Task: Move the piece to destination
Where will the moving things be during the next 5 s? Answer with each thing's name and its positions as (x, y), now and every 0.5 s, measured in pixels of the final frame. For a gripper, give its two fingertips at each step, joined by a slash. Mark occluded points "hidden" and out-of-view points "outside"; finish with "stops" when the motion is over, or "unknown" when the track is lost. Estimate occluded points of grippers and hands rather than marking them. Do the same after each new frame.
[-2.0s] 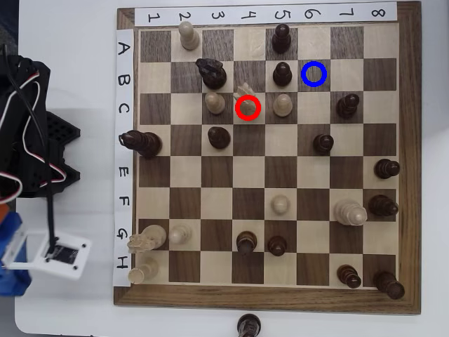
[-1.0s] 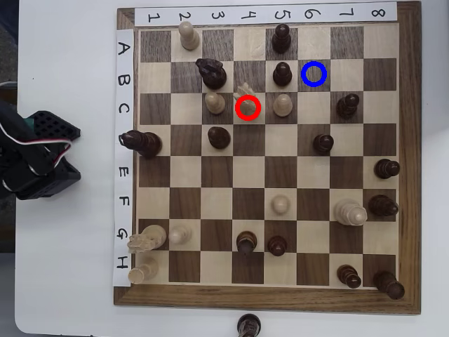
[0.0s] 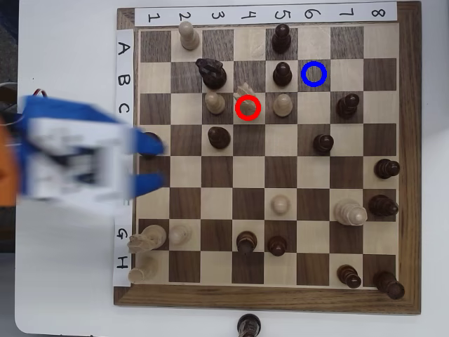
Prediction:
gripper: (171, 150)/(169, 168) (196, 107)/(196, 112) (207, 92)/(207, 104) (232, 86)/(234, 116) (247, 73)/(251, 109) (249, 66)/(255, 104) (248, 69)/(254, 109) (251, 70)/(257, 110) (251, 72)/(256, 111) (252, 72)/(257, 111) (255, 70)/(260, 107)

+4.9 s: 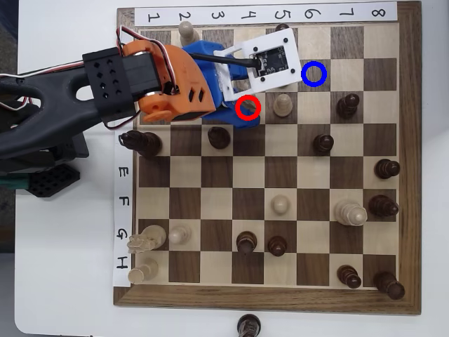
light wooden chess knight: (246, 101) (246, 99) (247, 97) (248, 96) (248, 95) (248, 95) (247, 95) (244, 98) (237, 101) (239, 100) (249, 88)
gripper: (254, 71)/(259, 109) (254, 71)/(259, 101) (252, 72)/(256, 96) (257, 73)/(261, 96) (258, 75)/(261, 95) (258, 77)/(259, 90) (255, 80)/(257, 92) (249, 84)/(250, 96) (240, 88)/(241, 100) (242, 87)/(243, 100) (257, 72)/(258, 86)

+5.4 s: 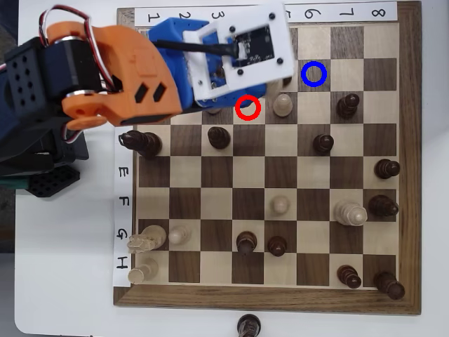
light wooden chess knight: (258, 79) (286, 74) (315, 64) (322, 60) (325, 59) (316, 68) stops
gripper: (265, 57)/(266, 73) (300, 51)/(302, 67) (322, 42)/(324, 57) (325, 36)/(327, 50) (333, 35)/(335, 49) (319, 50)/(321, 62) (324, 48)/(326, 60) (324, 47)/(327, 65) (328, 45)/(332, 77) (330, 23)/(337, 58) outside/(336, 26)

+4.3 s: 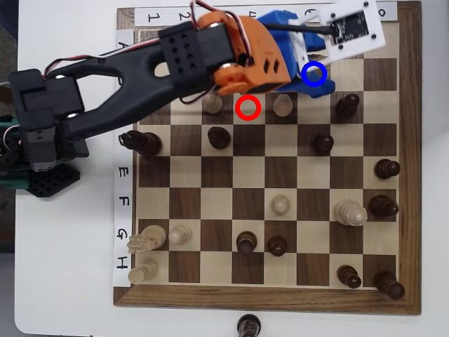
gripper: (328, 39)/(333, 73) outside/(338, 32) (316, 9)/(335, 53) (270, 190)/(277, 224) (169, 321)/outside outside (17, 320)/(12, 333) (21, 295)/(20, 297) (36, 279)/(36, 279) (44, 268)/(44, 268) (46, 268)/(46, 268)

